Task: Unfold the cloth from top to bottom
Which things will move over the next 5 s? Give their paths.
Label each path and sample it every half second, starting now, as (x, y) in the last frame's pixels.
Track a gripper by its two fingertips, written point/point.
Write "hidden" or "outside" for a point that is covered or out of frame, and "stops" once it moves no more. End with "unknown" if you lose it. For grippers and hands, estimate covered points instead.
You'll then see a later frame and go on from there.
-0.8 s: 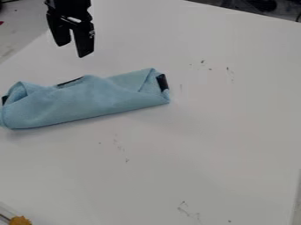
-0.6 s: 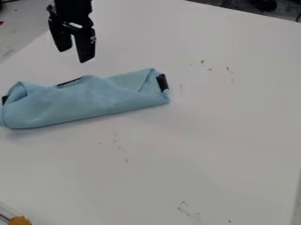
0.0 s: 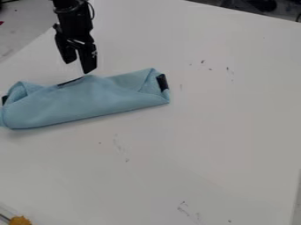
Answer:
light blue cloth: (83, 100) (83, 100) (83, 100) (81, 99) (80, 99) (80, 99) (80, 99) (80, 99) (80, 99) (79, 98) (77, 95)
black robot gripper: (71, 62)/(90, 71) (70, 74)/(88, 81) (70, 81)/(87, 87) (71, 83)/(80, 86) (74, 69)/(81, 70) (75, 57)/(84, 60) (66, 68)/(86, 77) (68, 74)/(86, 83) (71, 82)/(86, 88) (73, 83)/(80, 85) (72, 74)/(77, 75)

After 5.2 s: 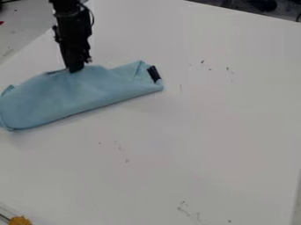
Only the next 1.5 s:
light blue cloth: (77, 93) (79, 90) (79, 101) (78, 112)
black robot gripper: (71, 69)/(77, 71) (79, 64)/(86, 66) (87, 96)/(94, 99) (89, 113)/(102, 115)

